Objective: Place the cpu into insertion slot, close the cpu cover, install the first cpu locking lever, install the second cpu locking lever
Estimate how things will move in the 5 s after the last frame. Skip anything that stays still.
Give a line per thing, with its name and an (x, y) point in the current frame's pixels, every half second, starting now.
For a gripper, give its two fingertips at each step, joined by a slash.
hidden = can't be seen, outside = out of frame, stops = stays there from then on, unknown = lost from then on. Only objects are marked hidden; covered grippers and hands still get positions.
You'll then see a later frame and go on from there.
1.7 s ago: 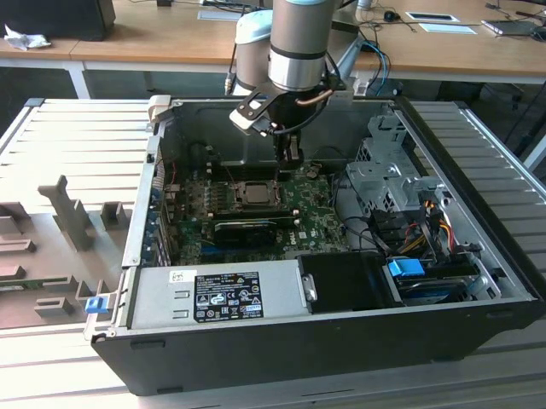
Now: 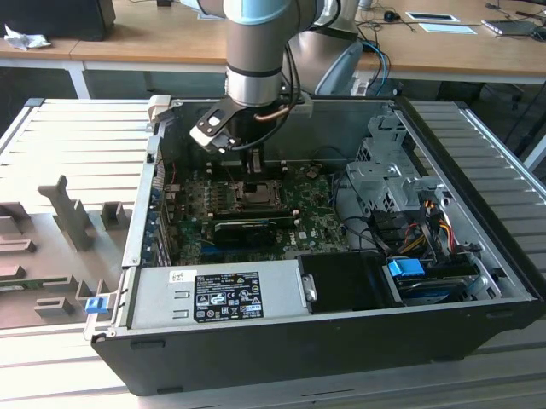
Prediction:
gripper: (248, 198)/(248, 198) (246, 201)/(246, 201) (247, 202)/(247, 202) (248, 202)/(248, 202) (249, 198)/(249, 198) (253, 198)/(253, 198) (257, 198)/(257, 197) (257, 197)/(257, 197) (257, 193)/(257, 193) stops

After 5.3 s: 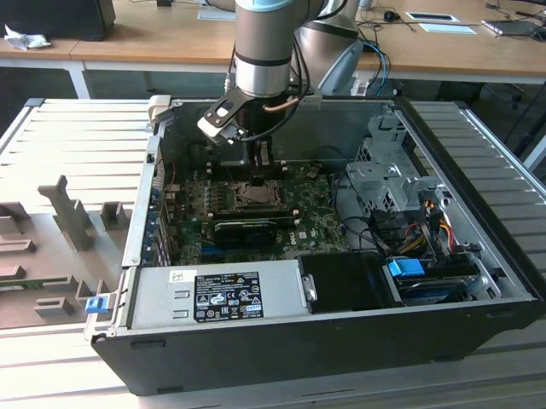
gripper: (257, 190)/(257, 190) (258, 184)/(258, 184) (258, 175)/(258, 175) (258, 165)/(258, 165) stops

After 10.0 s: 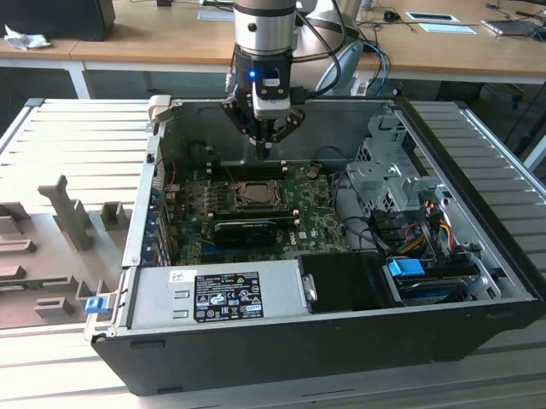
gripper: (263, 164)/(262, 163) (263, 163)/(263, 163) (263, 163)/(263, 163) (263, 163)/(263, 163) (263, 163)/(263, 163) (260, 164)/(260, 164) (239, 168)/(239, 168) (227, 172)/(227, 172) (220, 171)/(220, 171) (213, 174)/(212, 174) (212, 174)/(211, 174)

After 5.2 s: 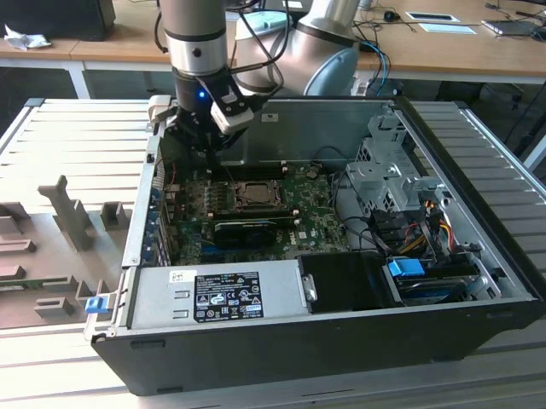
metal CPU locking lever: (227, 169) (227, 169) (228, 169) (229, 169) (234, 168) (242, 170) (253, 175) stops
gripper: (212, 172)/(211, 172) (212, 170)/(211, 170) (213, 169)/(212, 169) (219, 169)/(219, 169) (231, 169)/(230, 169) (244, 168)/(244, 168) (253, 167)/(253, 167) (253, 166)/(253, 166) (255, 171)/(255, 171) stops

